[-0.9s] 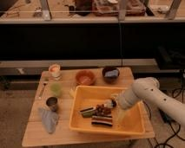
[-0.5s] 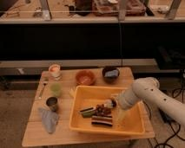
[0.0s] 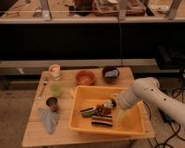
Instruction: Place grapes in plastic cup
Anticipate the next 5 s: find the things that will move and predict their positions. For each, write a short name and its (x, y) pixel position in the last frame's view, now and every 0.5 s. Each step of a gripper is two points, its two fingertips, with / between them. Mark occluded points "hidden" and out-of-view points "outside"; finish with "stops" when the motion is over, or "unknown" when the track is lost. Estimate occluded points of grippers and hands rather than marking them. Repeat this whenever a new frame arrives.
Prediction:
bunch of purple grapes: (103, 110) (103, 110) (103, 110) (103, 110) (103, 110) (103, 110) (103, 110) (103, 110) (103, 110) (102, 103) (99, 95)
robot's right gripper: (115, 118)/(111, 97) (115, 118)/(111, 97) (115, 118)/(111, 97) (112, 114)/(107, 94) (109, 117)/(103, 98) (106, 114)/(101, 100) (104, 114)/(100, 100) (102, 110)/(100, 104) (102, 108)/(101, 105) (104, 102)/(103, 98) (103, 90)/(101, 86)

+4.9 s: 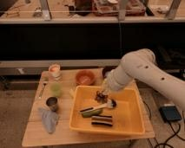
bunch of purple grapes: (101, 97) (89, 89) (77, 78) (67, 74) (61, 77) (59, 79) (58, 79) (56, 78) (55, 78) (53, 79) (52, 81)
robot's right gripper: (104, 92)/(103, 88) (88, 83)/(86, 80) (72, 73)/(70, 70) (68, 65)/(67, 62) (62, 71)/(62, 68) (60, 74)/(60, 70) (59, 72)/(59, 69) (57, 72)/(57, 69) (56, 72)/(56, 69) (54, 73)/(54, 70) (52, 75)/(52, 72)

